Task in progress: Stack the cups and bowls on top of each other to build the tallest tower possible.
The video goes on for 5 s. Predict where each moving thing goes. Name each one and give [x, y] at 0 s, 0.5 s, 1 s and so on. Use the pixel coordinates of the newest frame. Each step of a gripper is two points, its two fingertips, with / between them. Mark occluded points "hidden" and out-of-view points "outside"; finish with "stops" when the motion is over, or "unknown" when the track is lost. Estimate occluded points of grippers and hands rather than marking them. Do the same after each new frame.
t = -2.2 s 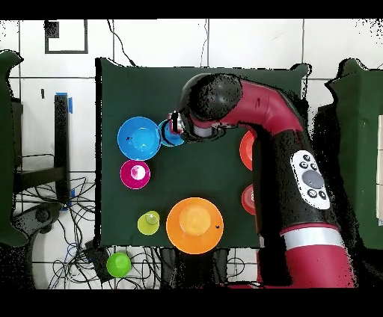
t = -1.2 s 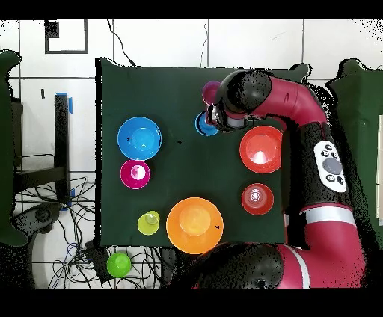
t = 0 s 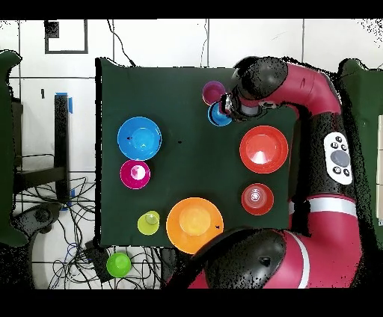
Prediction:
blue cup: [220, 114] [220, 115] [222, 110] [225, 101] [225, 95] [217, 91] [210, 89] [209, 87] [212, 81] stops
gripper: [231, 115]/[231, 115] [231, 118]/[231, 118] [234, 113]/[234, 113] [237, 103]/[237, 103] [238, 97]/[238, 97] [230, 92]/[230, 92] [218, 91]/[218, 91] [221, 88]/[221, 88] [225, 82]/[225, 82] stops

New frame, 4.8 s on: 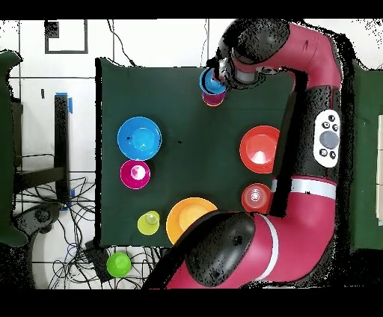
blue cup: [213, 81] [214, 81] [215, 84] [214, 86] [214, 85] [213, 85] [214, 89] [217, 92] stops
gripper: [225, 83]/[225, 83] [226, 83]/[226, 83] [227, 86]/[227, 86] [226, 88]/[226, 88] [226, 86]/[226, 86] [225, 85]/[225, 85] [224, 90]/[224, 90] [229, 92]/[229, 92] stops

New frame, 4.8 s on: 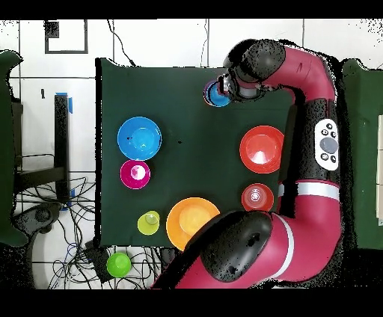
gripper: [229, 94]/[229, 94] [228, 95]/[228, 95] [223, 95]/[232, 96] [221, 94]/[233, 95] [217, 97]/[229, 98] [202, 111]/[215, 111] [196, 135]/[209, 135] [193, 167]/[205, 167] [180, 188]/[192, 187] [169, 192]/[181, 191] [161, 203]/[173, 201]

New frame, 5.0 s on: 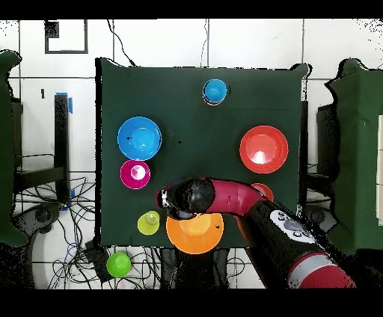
lime green cup: [148, 223] [148, 223] [148, 223] [148, 224] [147, 224] [147, 225] [147, 224] [148, 223] [148, 220] [147, 215] [147, 215]
gripper: [162, 201]/[173, 200] [158, 212]/[169, 210] [151, 211]/[163, 209] [145, 214]/[156, 213] [143, 217]/[154, 215] [141, 217]/[152, 215] [142, 216]/[153, 214] [148, 207]/[159, 204] [155, 213]/[165, 209] stops

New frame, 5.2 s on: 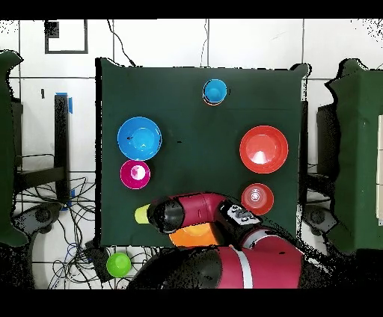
lime green cup: [147, 214] [148, 214] [144, 215] [141, 216] [138, 217] [136, 218] [133, 219] [132, 220] [131, 220] [128, 220] [125, 220]
gripper: [157, 213]/[167, 210] [158, 213]/[168, 210] [154, 216]/[165, 213] [151, 216]/[161, 214] [147, 219]/[157, 216] [142, 220]/[152, 218] [135, 222]/[146, 219] [134, 223]/[144, 220] [133, 224]/[143, 221] [131, 224]/[141, 221] [126, 224]/[137, 222]

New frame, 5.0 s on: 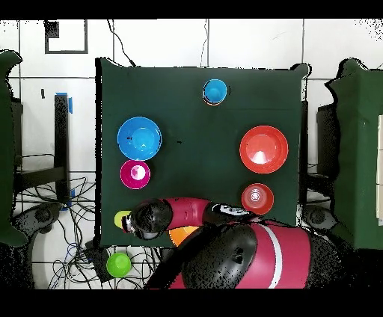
gripper: [128, 224]/[139, 222] [123, 225]/[134, 223] [122, 225]/[133, 223] [124, 225]/[135, 223] [129, 224]/[140, 221] [136, 219]/[147, 217] [142, 215]/[152, 213] [145, 212]/[155, 210] [138, 207]/[149, 205] [129, 208]/[140, 205] [124, 214]/[135, 212]

